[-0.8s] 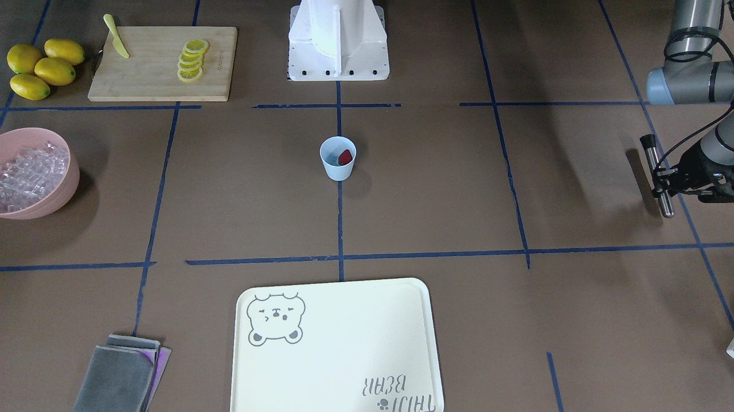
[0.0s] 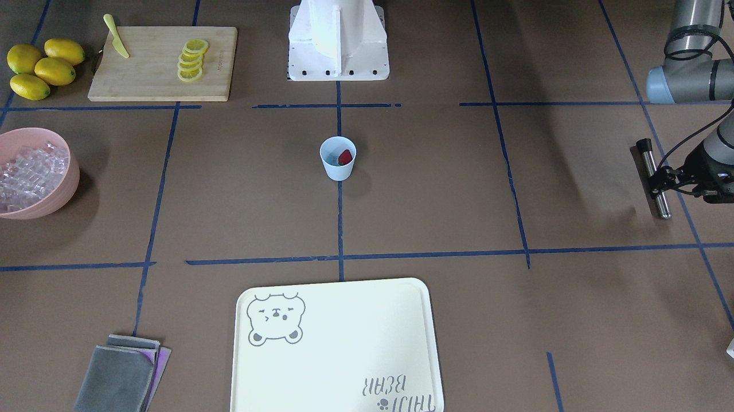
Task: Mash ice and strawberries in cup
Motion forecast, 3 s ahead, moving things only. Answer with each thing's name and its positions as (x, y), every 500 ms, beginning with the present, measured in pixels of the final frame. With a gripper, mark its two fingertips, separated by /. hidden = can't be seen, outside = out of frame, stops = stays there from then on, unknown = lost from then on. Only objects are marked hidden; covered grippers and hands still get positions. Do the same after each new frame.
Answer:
robot's left gripper: (693, 194)/(652, 195) (707, 180)/(665, 178) outside/(732, 156) outside outside stops

